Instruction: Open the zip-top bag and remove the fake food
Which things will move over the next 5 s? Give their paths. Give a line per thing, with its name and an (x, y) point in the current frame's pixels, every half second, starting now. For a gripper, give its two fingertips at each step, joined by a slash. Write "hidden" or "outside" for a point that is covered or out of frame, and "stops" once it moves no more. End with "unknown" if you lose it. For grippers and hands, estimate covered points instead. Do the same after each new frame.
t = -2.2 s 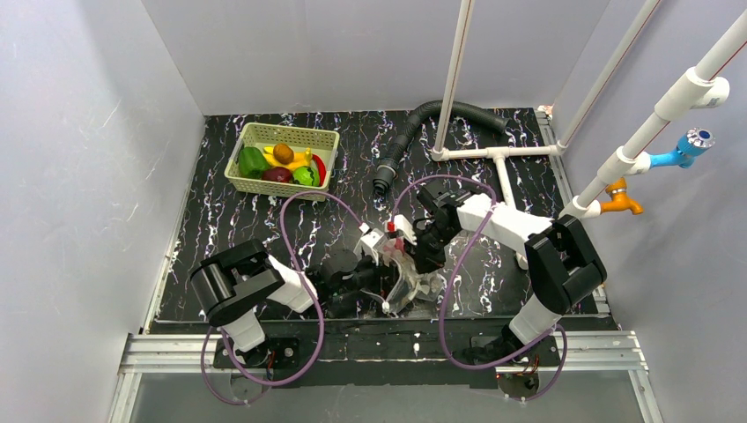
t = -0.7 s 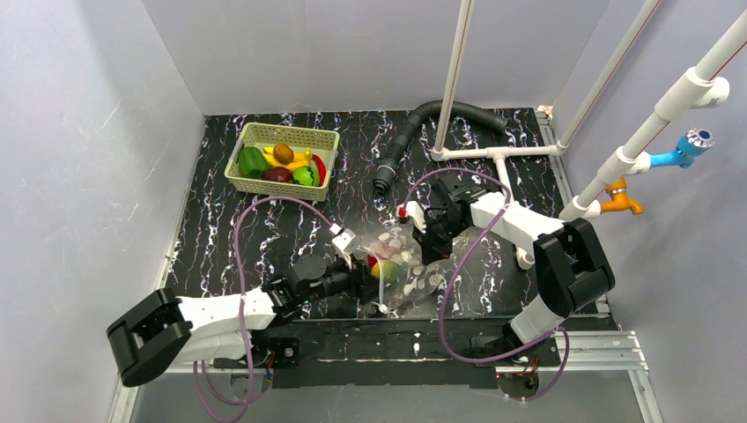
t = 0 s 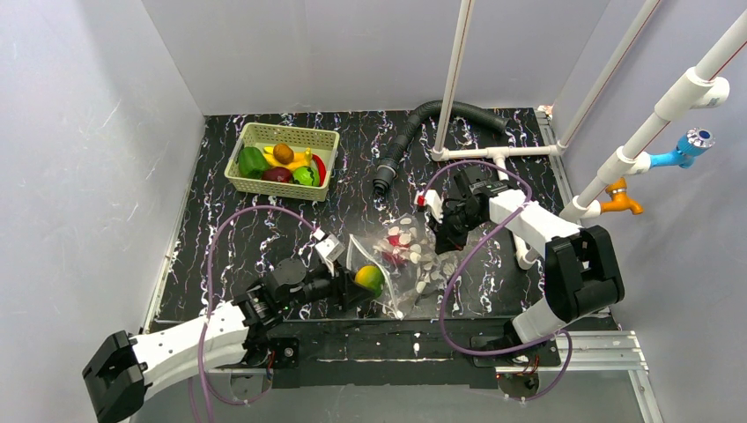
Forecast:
yellow-green fake mango: (369, 278) (360, 276) (351, 259) (338, 234) (325, 207) (311, 179) (307, 165) (309, 158) (313, 157) stops
robot's left gripper: (365, 281)/(374, 292) (356, 279)/(365, 289) (348, 266)/(358, 275) (336, 235)/(347, 238) (322, 206)/(333, 206) (308, 184)/(319, 181) (305, 173)/(315, 168) (306, 165)/(316, 158) (307, 159)/(318, 150) (302, 158)/(321, 145) (286, 154)/(311, 142)

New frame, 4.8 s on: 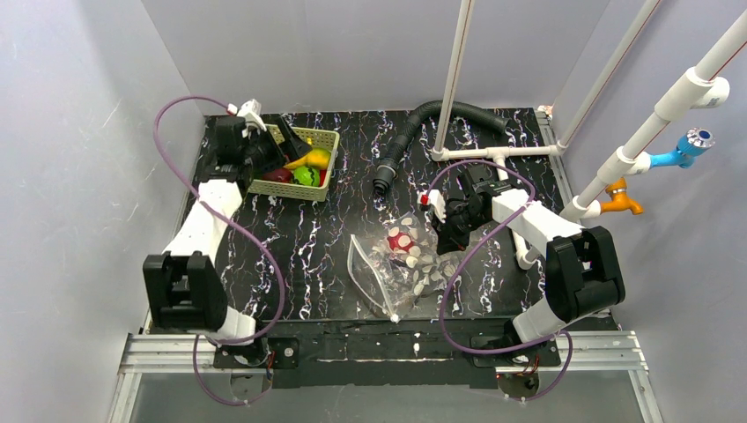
robot's left gripper: (285, 158)/(310, 147) (284, 203)/(307, 193) (299, 232)/(318, 221) (327, 263)/(348, 257) (333, 273)/(354, 268) (336, 281)/(357, 278) (342, 279)/(363, 279) (351, 284)/(365, 286) (362, 282)/(375, 292) (368, 266)/(382, 283) (377, 249)/(393, 269)
robot's right gripper: (438, 252)/(438, 252) (437, 251)/(437, 251) (436, 251)/(436, 251) (436, 251)/(436, 250) (436, 256)/(437, 248) (438, 254)/(439, 244) (437, 252)/(438, 242) (421, 244)/(421, 237) (417, 239)/(417, 237) (414, 233)/(414, 232) (410, 223)/(410, 223)

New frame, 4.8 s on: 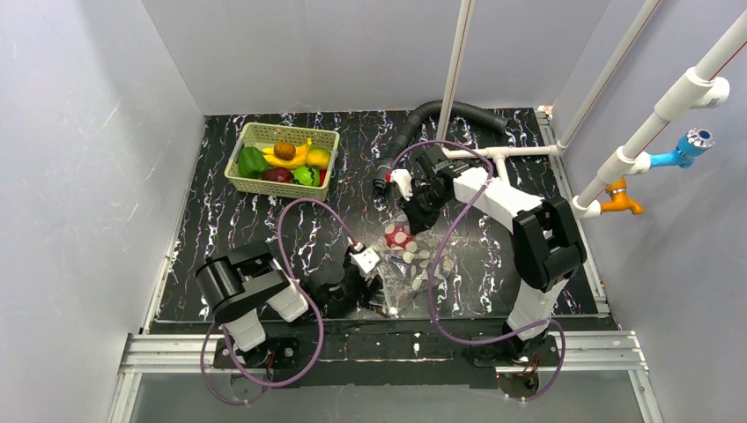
red fake apple: (398, 236) (397, 225) (398, 223) (398, 223) (393, 227) (386, 235) (378, 260) (369, 260) (362, 260) (357, 261) (344, 251)
robot's left gripper: (373, 260)/(387, 278) (376, 247)/(393, 266) (376, 246)/(394, 266) (377, 245)/(394, 265) (373, 240)/(392, 261) (372, 238)/(393, 261) (372, 236)/(395, 261) (375, 243)/(388, 256) (369, 245)/(384, 261) (361, 255)/(375, 271) (349, 252)/(365, 263)
robot's right gripper: (412, 232)/(413, 231) (408, 217)/(409, 215) (415, 221)/(410, 203) (412, 216)/(401, 200) (403, 226)/(397, 219) (402, 243)/(398, 238) (398, 248)/(396, 246) (395, 254)/(395, 254) (406, 246)/(406, 246) (413, 245)/(413, 245) (416, 246)/(416, 246)

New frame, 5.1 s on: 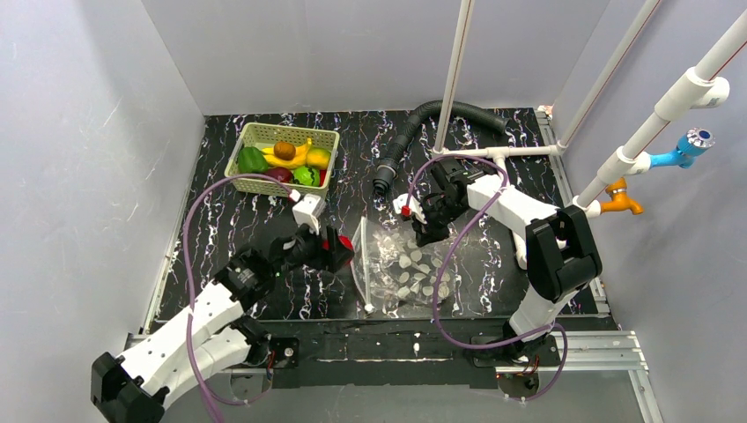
red fake apple: (341, 248) (319, 226) (301, 191) (282, 171) (272, 164) (266, 159) (273, 154) stops
robot's left gripper: (333, 245)/(352, 251) (313, 219)/(332, 218) (291, 187)/(311, 180) (271, 175)/(290, 165) (262, 161)/(280, 151) (251, 166)/(274, 151) (247, 158)/(274, 142) (248, 159)/(277, 144) (265, 193)/(291, 178) (268, 211)/(295, 202) (264, 230)/(293, 221)
robot's right gripper: (417, 246)/(417, 243) (423, 244)/(420, 230) (423, 241)/(421, 226) (423, 241)/(420, 225) (423, 240)/(420, 225) (424, 240)/(421, 225) (425, 242)/(422, 226) (426, 241)/(423, 224) (439, 251)/(438, 231) (453, 247)/(465, 214) (457, 244)/(476, 216)

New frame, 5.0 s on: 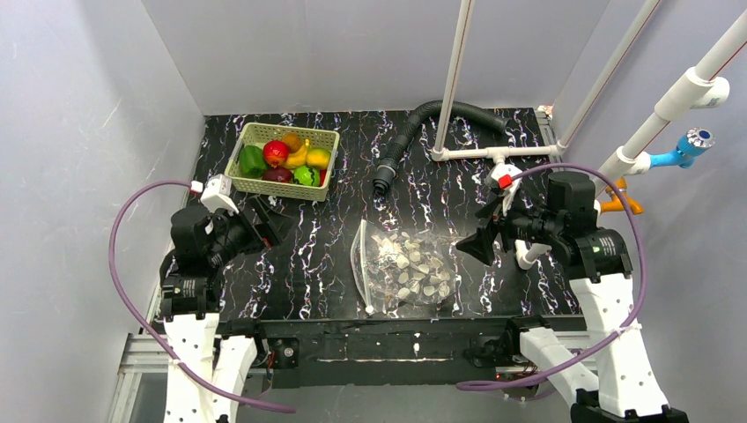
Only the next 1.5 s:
robot's left gripper: (266, 226)/(295, 218) (259, 233)/(288, 220) (267, 238)/(297, 236) (268, 237)/(298, 236)
robot's right gripper: (456, 242)/(474, 214) (461, 237)/(481, 213) (466, 223)/(489, 206) (467, 223)/(491, 206)

